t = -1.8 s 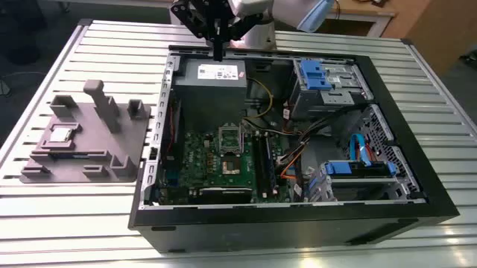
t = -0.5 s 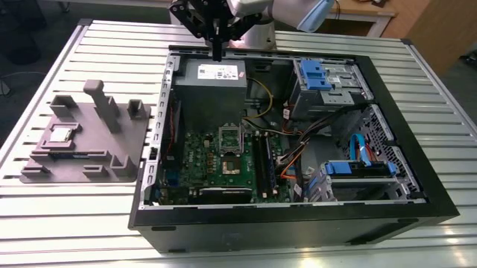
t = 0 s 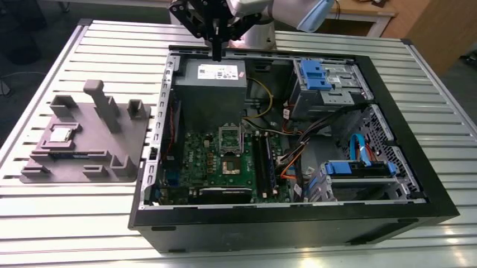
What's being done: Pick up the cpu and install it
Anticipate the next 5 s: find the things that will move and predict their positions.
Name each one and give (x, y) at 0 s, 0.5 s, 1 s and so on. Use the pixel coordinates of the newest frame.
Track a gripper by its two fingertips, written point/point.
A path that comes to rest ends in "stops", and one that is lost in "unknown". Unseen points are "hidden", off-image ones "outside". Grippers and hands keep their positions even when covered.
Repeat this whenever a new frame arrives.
gripper: (219, 58)/(219, 58) (219, 58)/(219, 58) (218, 58)/(218, 58) (217, 58)/(217, 58) (212, 58)/(212, 58) (211, 58)/(211, 58) (210, 58)/(210, 58) (209, 58)/(209, 58) (207, 58)/(207, 58) stops

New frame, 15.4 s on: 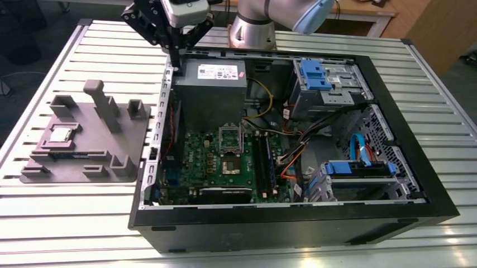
gripper: (180, 64)/(180, 64) (180, 64)/(180, 64) (178, 65)/(178, 65) (173, 68)/(173, 68) (172, 69)/(172, 69) (170, 69)/(170, 69) (169, 69)/(169, 69) stops

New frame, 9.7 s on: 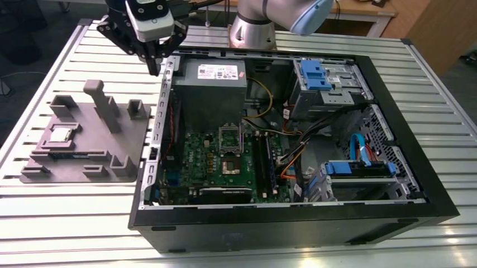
gripper: (159, 72)/(158, 72) (157, 72)/(157, 72) (154, 72)/(154, 72) (153, 72)/(153, 72) (153, 72)/(152, 72) (151, 72)/(151, 72) (150, 72)/(150, 72) (149, 72)/(149, 72) stops

